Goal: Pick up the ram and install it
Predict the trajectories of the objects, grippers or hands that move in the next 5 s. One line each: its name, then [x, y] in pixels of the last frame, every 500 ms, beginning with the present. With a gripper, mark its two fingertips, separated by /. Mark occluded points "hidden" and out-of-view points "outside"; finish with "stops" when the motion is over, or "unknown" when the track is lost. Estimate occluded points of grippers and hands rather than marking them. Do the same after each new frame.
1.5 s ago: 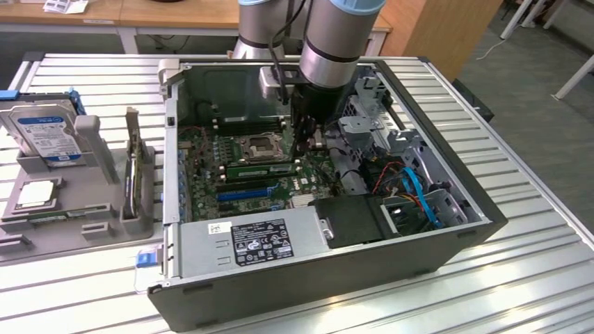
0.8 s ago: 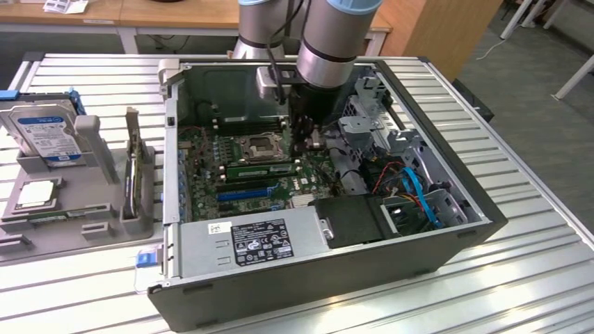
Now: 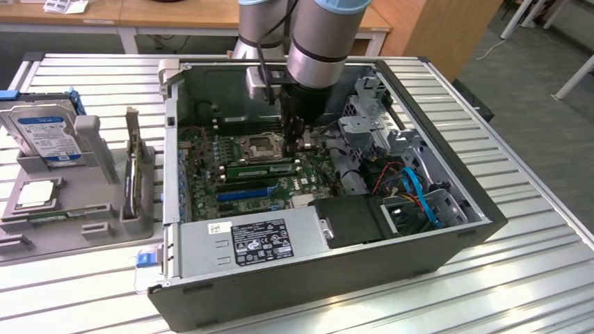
black robot gripper: [287, 157]/[291, 154] [283, 157]/[287, 154] [280, 158]/[284, 155] [276, 158]/[279, 155] [271, 158]/[275, 155] [266, 159]/[270, 156] [261, 160]/[265, 157] [257, 160]/[261, 157] [254, 161]/[257, 158] stops

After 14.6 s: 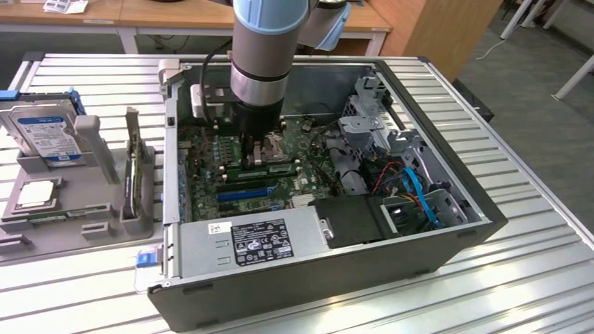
black robot gripper: [250, 170]/[253, 167] [250, 170]/[253, 167] [250, 170]/[253, 167] [250, 170]/[253, 167] [250, 170]/[253, 167] [250, 168]/[253, 165] [250, 165]/[253, 163] [250, 162]/[253, 159] [249, 159]/[253, 156] [249, 155]/[252, 152] [249, 151]/[252, 149]

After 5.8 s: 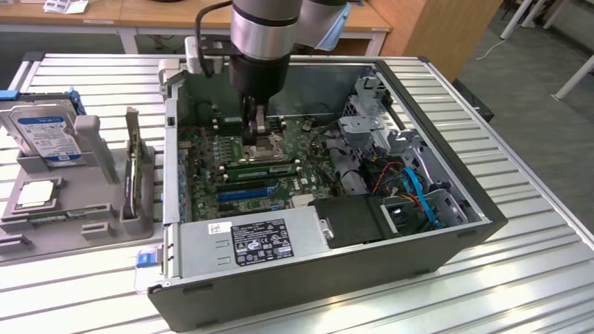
black robot gripper: [249, 146]/[252, 143] [249, 142]/[252, 139] [249, 139]/[252, 136] [249, 136]/[252, 133] [249, 134]/[253, 131] [250, 133]/[254, 130] [252, 132]/[255, 129] [254, 131]/[258, 128] [261, 131]/[265, 128] [268, 131]/[271, 128] [273, 131]/[277, 128]

